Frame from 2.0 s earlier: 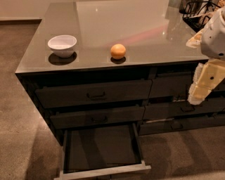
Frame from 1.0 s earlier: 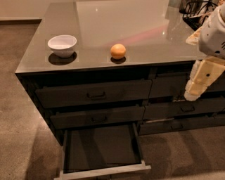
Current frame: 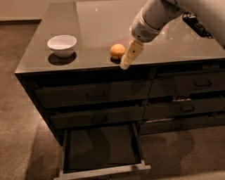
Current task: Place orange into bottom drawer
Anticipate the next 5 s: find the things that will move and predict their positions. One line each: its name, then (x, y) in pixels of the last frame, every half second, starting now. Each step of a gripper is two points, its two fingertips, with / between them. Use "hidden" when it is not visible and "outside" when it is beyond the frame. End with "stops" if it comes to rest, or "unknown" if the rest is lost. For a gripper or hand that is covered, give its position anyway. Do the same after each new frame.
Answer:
orange: (118, 51) (118, 51) (118, 51) (118, 51) (118, 51) (118, 51) (118, 51) (120, 51) (126, 53) (137, 71) (143, 84)
robot gripper: (123, 67)/(130, 29) (119, 62)/(131, 32) (113, 61)/(126, 32) (106, 60)/(121, 33) (103, 61)/(119, 37) (105, 60)/(119, 41) (108, 56)/(115, 45) (110, 56)/(115, 46) (116, 60)/(121, 45) (127, 78)/(131, 62) (133, 92)/(136, 75)

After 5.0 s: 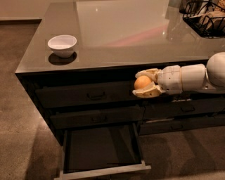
orange: (143, 84) (141, 101) (138, 118) (134, 120) (127, 131) (122, 140) (122, 140) (120, 142) (118, 144) (118, 146) (118, 147)
robot gripper: (133, 92)/(136, 75) (132, 108)/(134, 93) (130, 123)/(133, 110) (127, 127)/(128, 113) (121, 138)/(121, 126) (117, 147)/(117, 135) (116, 146)/(116, 134) (115, 148)/(115, 137) (114, 150)/(114, 140) (114, 152)/(113, 142) (114, 154)/(113, 142)

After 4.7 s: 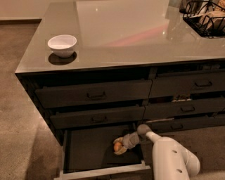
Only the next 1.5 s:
robot gripper: (114, 153)/(114, 142) (114, 154)/(113, 142) (115, 157)/(113, 140) (117, 161)/(114, 137)

